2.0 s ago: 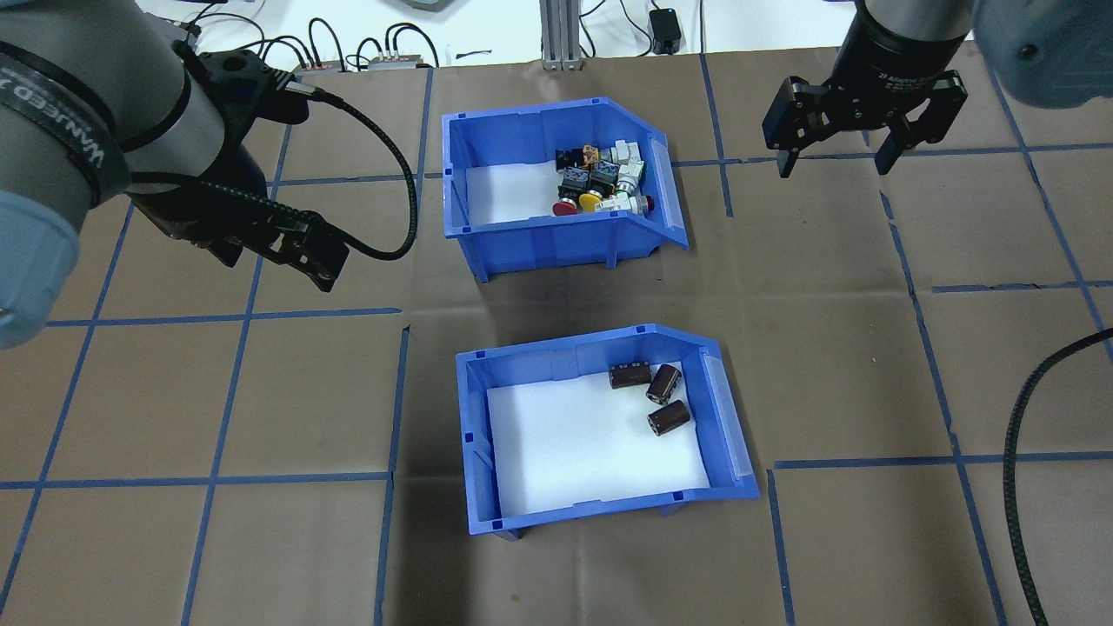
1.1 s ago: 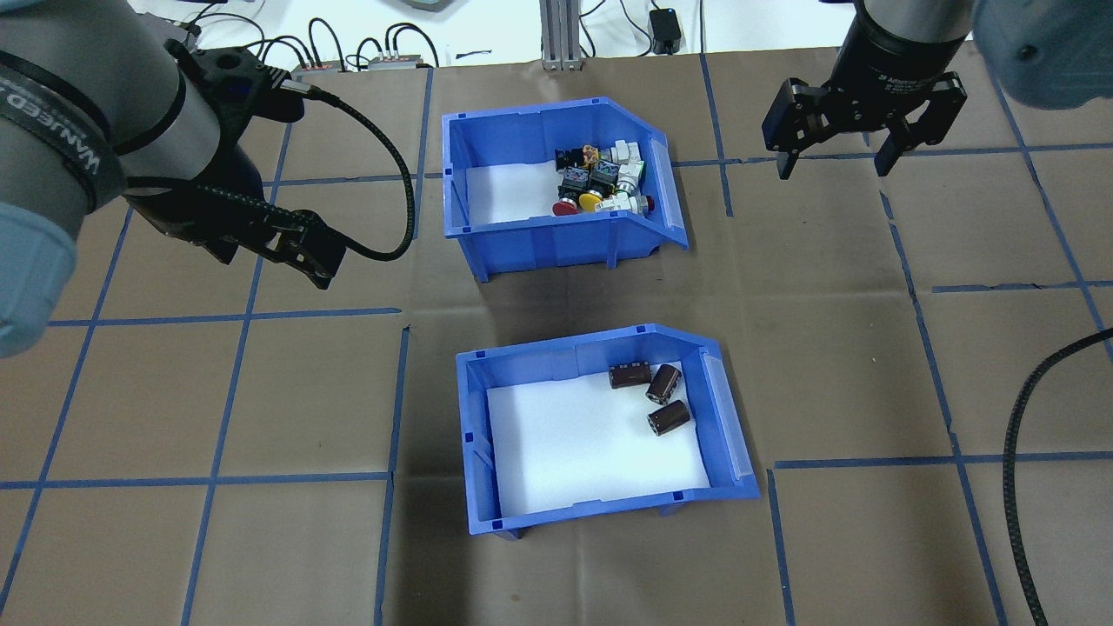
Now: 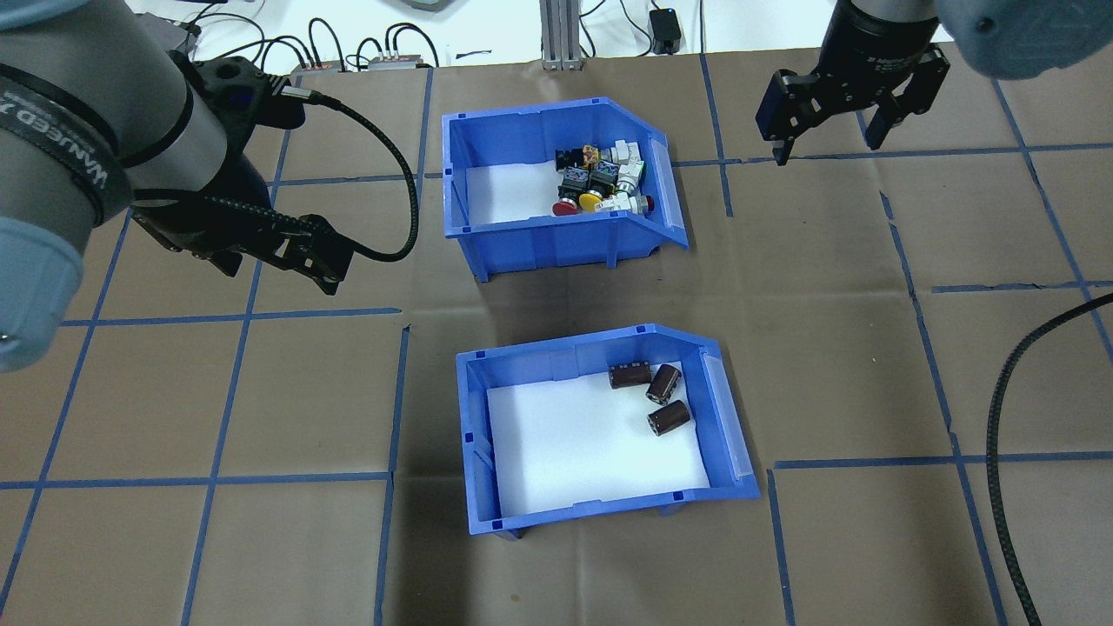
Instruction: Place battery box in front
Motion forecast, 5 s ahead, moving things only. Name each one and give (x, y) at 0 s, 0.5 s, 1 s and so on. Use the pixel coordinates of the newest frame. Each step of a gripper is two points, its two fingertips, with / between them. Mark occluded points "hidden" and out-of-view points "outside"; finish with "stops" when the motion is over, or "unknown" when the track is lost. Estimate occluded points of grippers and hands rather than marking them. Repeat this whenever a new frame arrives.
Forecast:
blue bin with batteries: (603, 429) (603, 429) (603, 429) (603, 429) (603, 429) (603, 429) (603, 429) (593, 413) (564, 383) (513, 387) (454, 373)
blue bin with push buttons: (562, 188) (562, 188) (562, 188) (562, 188) (562, 188) (562, 188) (562, 188) (562, 188) (565, 183) (597, 150) (716, 84)
robot's left gripper: (238, 266)/(330, 284) (285, 327)/(379, 316) (355, 475)/(435, 417) (457, 551)/(493, 460) (555, 567)/(550, 477) (604, 560)/(592, 475) (591, 520)/(587, 496) (596, 489)/(596, 489) (560, 468)/(560, 468) (504, 474)/(504, 474) (436, 460)/(436, 460)
robot's right gripper: (783, 157)/(870, 143) (695, 128)/(764, 101) (582, 146)/(623, 99) (525, 212)/(532, 155) (533, 225)/(527, 171) (535, 244)/(532, 194) (537, 258)/(533, 210) (539, 249)/(537, 228) (541, 231)/(541, 231) (575, 184)/(575, 184) (696, 118)/(696, 118)

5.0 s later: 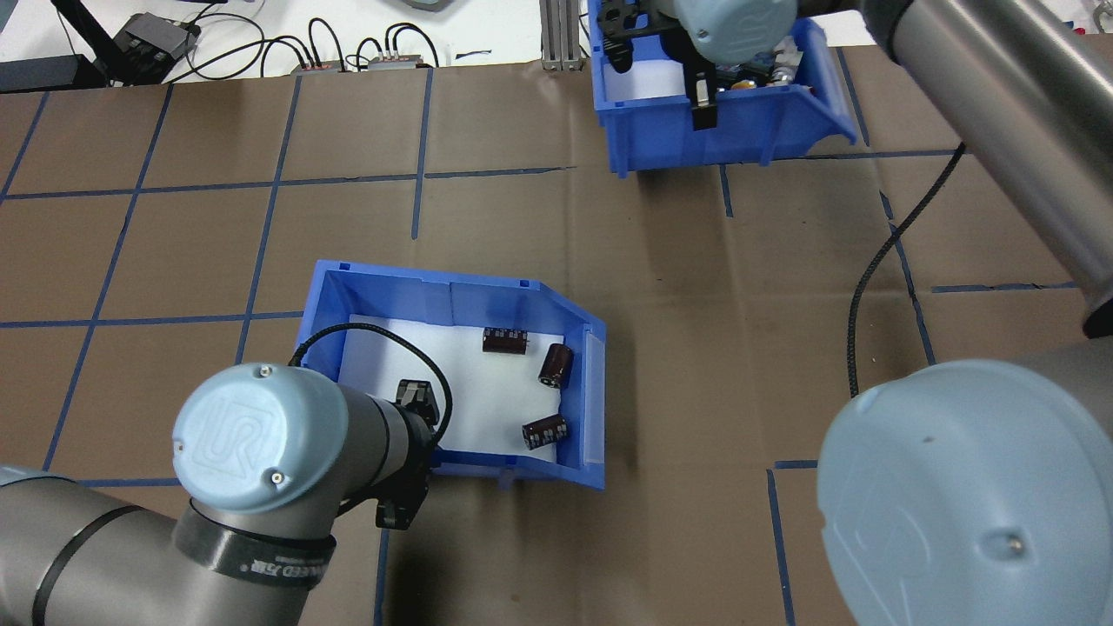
blue bin with batteries: (452, 372) (422, 292) (447, 189) (532, 167) (576, 159) (592, 171) (589, 185) (584, 198) stops
blue bin with push buttons: (720, 82) (828, 76) (880, 121) (897, 198) (904, 243) (903, 278) (899, 312) (888, 328) (847, 349) (793, 375) (749, 396)
robot's left gripper: (434, 458)/(434, 458) (388, 373)/(388, 373) (419, 245)/(419, 245) (512, 210)/(512, 210) (570, 203)/(570, 203) (580, 220)/(580, 220) (579, 248)/(577, 222) (577, 269)/(573, 208) (533, 251)/(543, 186) (388, 227)/(447, 176) (270, 191)/(356, 179)
robot's right gripper: (701, 117)/(701, 117) (831, 103)/(831, 103) (886, 168)/(886, 168) (926, 260)/(926, 260) (940, 310)/(940, 310) (935, 345)/(935, 345) (930, 388)/(930, 388) (920, 407)/(920, 407) (862, 426)/(862, 426) (795, 460)/(795, 460) (742, 484)/(742, 484)

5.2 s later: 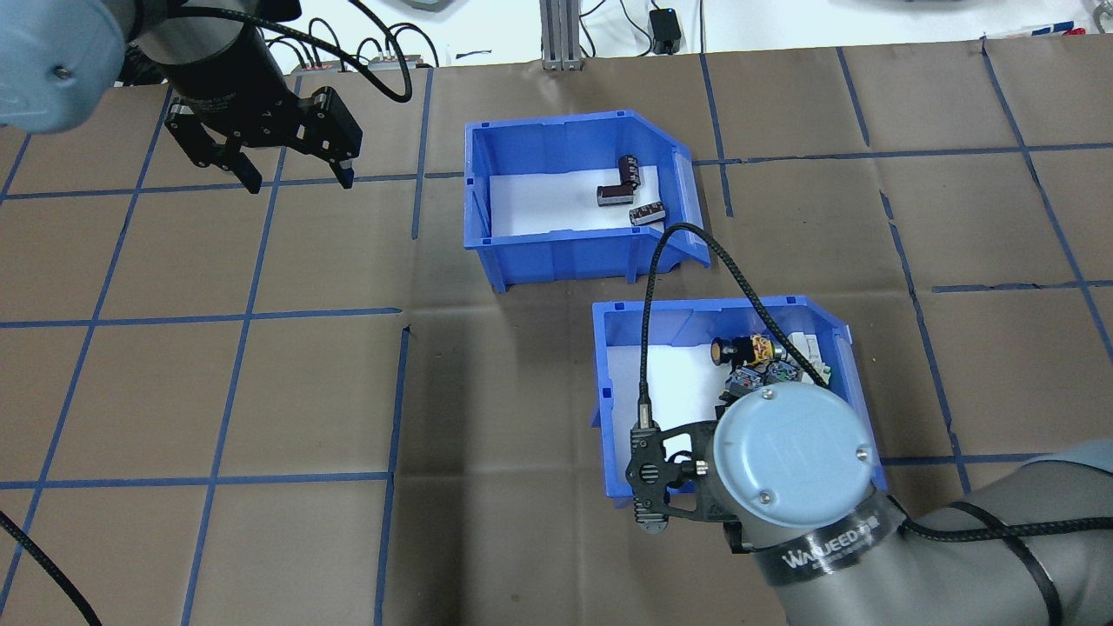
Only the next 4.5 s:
blue bin with push buttons: (736, 402) (667, 396) (633, 404) stops
robot's left gripper: (261, 185)/(346, 181) (252, 181)/(337, 184) (220, 179)/(310, 187) stops
robot's right gripper: (727, 484)/(727, 484) (651, 481)/(651, 481) (613, 490)/(613, 490) (615, 533)/(610, 449) (640, 487)/(641, 401) (753, 384)/(781, 302) (824, 249)/(892, 193) (810, 135)/(899, 116) (766, 137)/(854, 134) (772, 167)/(861, 162)

